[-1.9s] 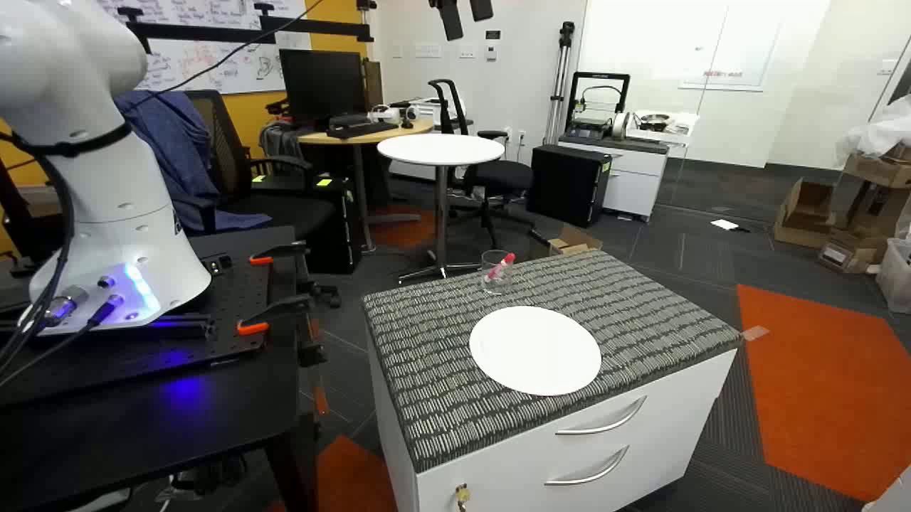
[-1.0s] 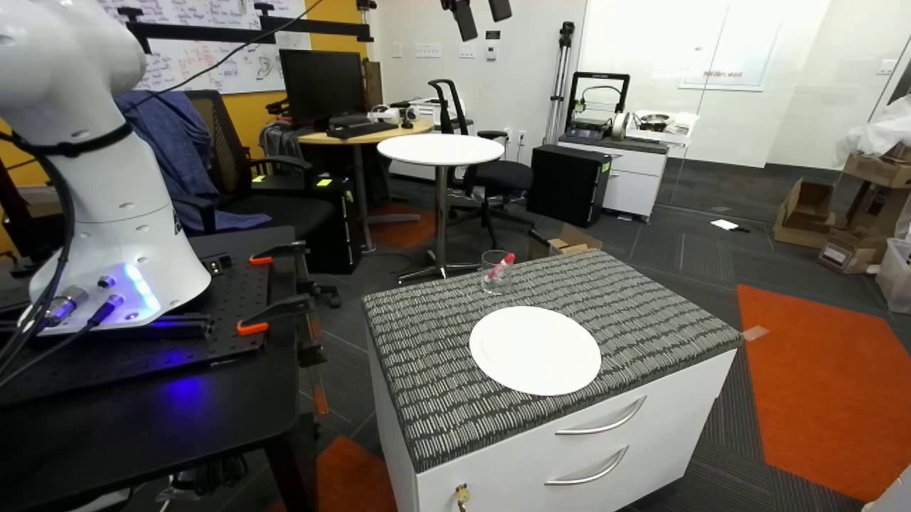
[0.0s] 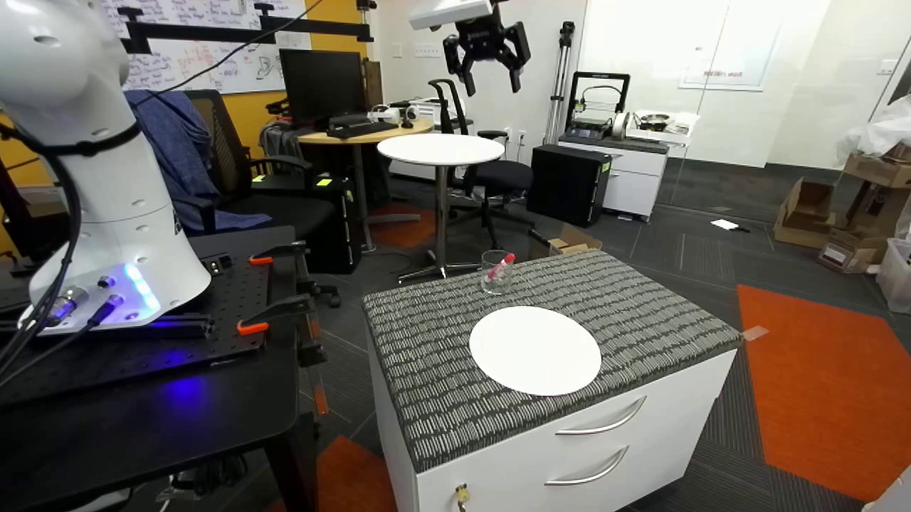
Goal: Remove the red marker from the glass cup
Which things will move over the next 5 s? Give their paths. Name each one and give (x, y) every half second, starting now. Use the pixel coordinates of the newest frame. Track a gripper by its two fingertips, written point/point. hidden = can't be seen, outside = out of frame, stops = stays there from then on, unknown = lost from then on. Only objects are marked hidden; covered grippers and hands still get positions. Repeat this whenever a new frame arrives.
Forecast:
gripper: (517, 90)/(475, 94) (504, 127)/(462, 128) (492, 157)/(449, 155) (494, 164)/(451, 163) (502, 165)/(459, 166) (500, 174)/(464, 179) (492, 190)/(464, 198) (494, 210)/(470, 220) (503, 223)/(480, 234) (510, 234)/(487, 245) (514, 238)/(493, 250)

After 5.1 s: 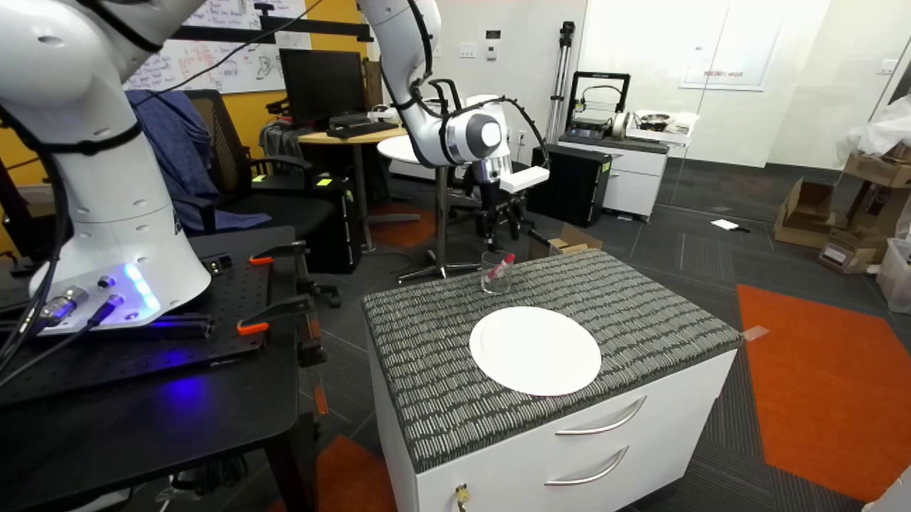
red marker: (501, 267) (501, 267) (501, 267) (501, 267) (501, 267) (504, 266) (509, 257) (516, 235) (536, 226) (543, 231) (537, 242)
gripper: (515, 239)/(495, 251) (514, 246)/(498, 256) (515, 252)/(502, 260) (513, 255)/(505, 260) (513, 256)/(507, 260) (514, 258)/(509, 261) (521, 247)/(516, 250) (523, 222)/(518, 225) (545, 208)/(539, 211) (560, 228)/(551, 231) (544, 234)/(536, 237)

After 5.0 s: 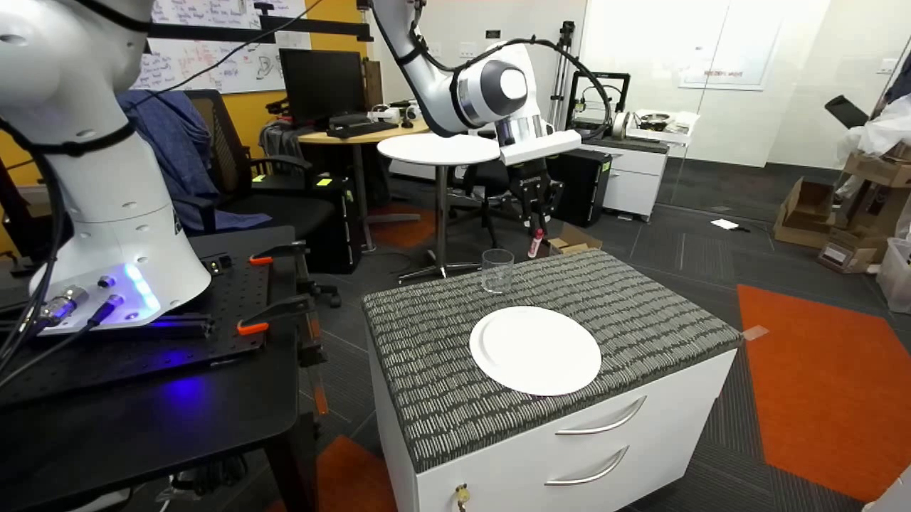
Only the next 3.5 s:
red marker: (537, 242) (537, 243) (545, 251) (557, 284) (580, 312) (618, 314) (628, 313) (628, 314)
gripper: (544, 234)/(536, 237) (541, 235)/(532, 237) (550, 245)/(542, 247) (568, 257)/(553, 260) (578, 252)/(544, 261) (568, 232)/(530, 237) (547, 204)/(507, 203) (540, 193)/(499, 190)

